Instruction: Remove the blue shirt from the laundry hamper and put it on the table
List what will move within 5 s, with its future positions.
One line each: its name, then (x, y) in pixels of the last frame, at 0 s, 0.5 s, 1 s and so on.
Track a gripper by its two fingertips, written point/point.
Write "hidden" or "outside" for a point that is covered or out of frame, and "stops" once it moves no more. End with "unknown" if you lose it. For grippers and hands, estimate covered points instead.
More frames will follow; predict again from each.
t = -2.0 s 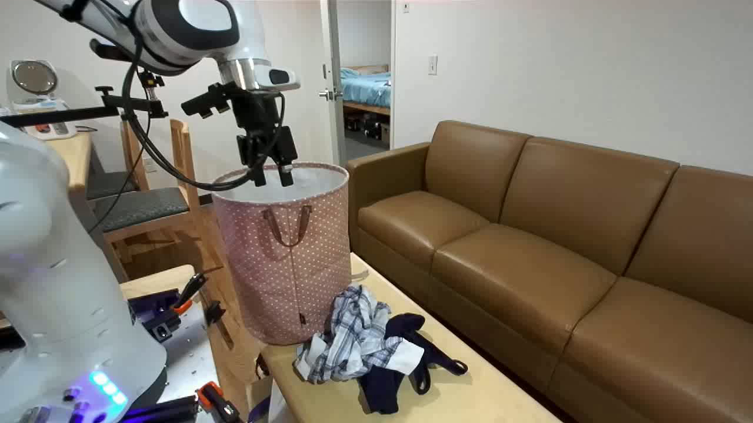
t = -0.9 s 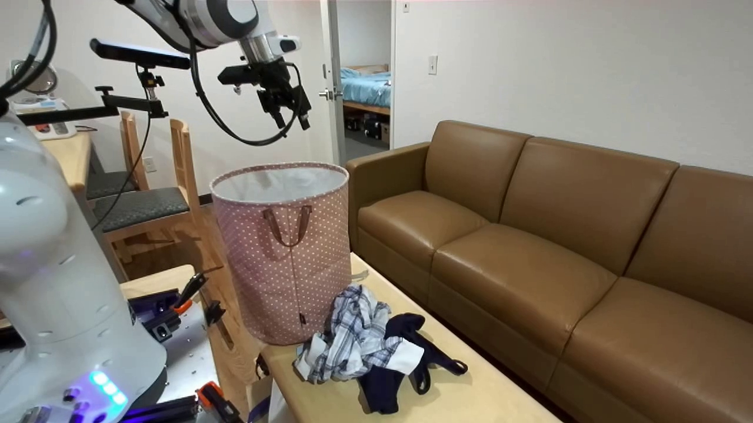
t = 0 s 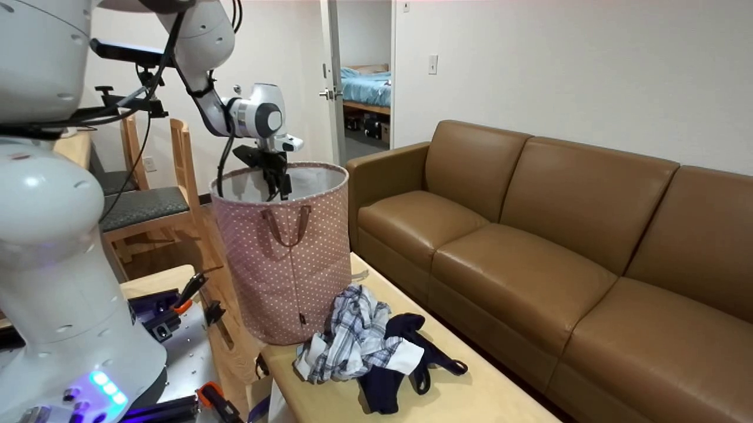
blue-green shirt: hidden hidden hidden hidden hidden hidden hidden (300, 247) (304, 226) (301, 192) (290, 163)
gripper: (285, 205)/(274, 196) (285, 223)/(279, 213) (285, 240)/(280, 228) (292, 247)/(289, 232) (292, 253)/(290, 237) (295, 255)/(294, 244) (297, 249)/(297, 246) (305, 226)/(305, 225) (310, 179)/(309, 178) (298, 136)/(298, 136) (284, 100)/(284, 100)

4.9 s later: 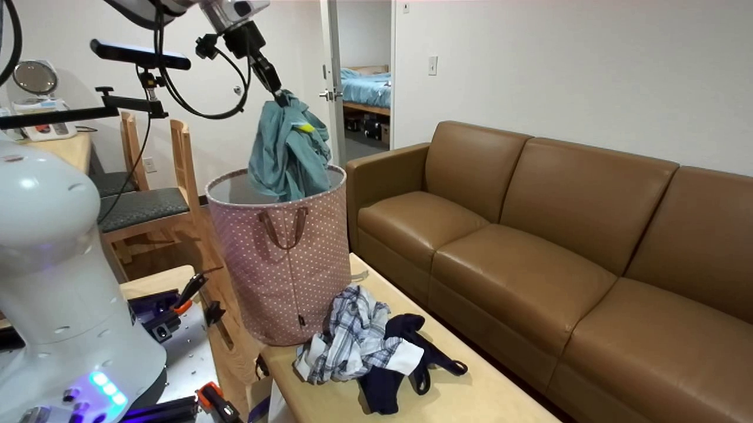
blue-green shirt: (289, 165) (289, 153) (280, 113) (276, 79) (314, 127) (348, 202) (345, 264) (340, 291) (340, 309) (336, 333) (330, 362)
gripper: (285, 104)/(285, 104) (287, 98)/(286, 98) (272, 43)/(272, 43) outside (290, 30)/(291, 30) (342, 146)/(342, 145) (342, 219)/(343, 217) (334, 252)/(335, 250) (337, 277)/(338, 276) (342, 276)/(343, 274) (343, 276)/(341, 267)

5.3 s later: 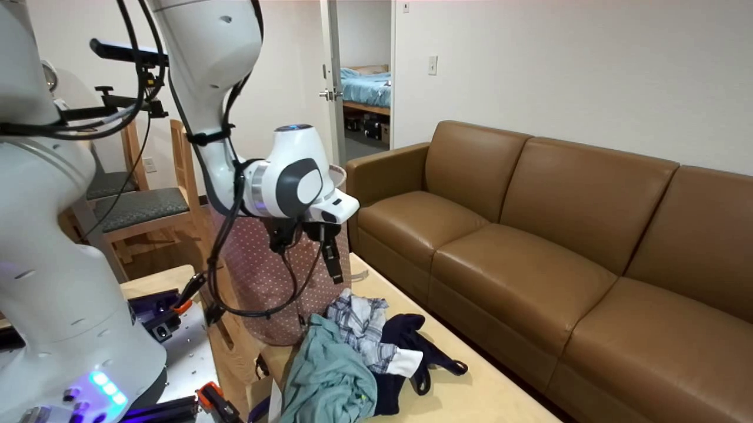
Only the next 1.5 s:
gripper: (339, 282)/(336, 266) (348, 265)/(333, 247) (345, 240)/(325, 228) (343, 175)/(322, 166)

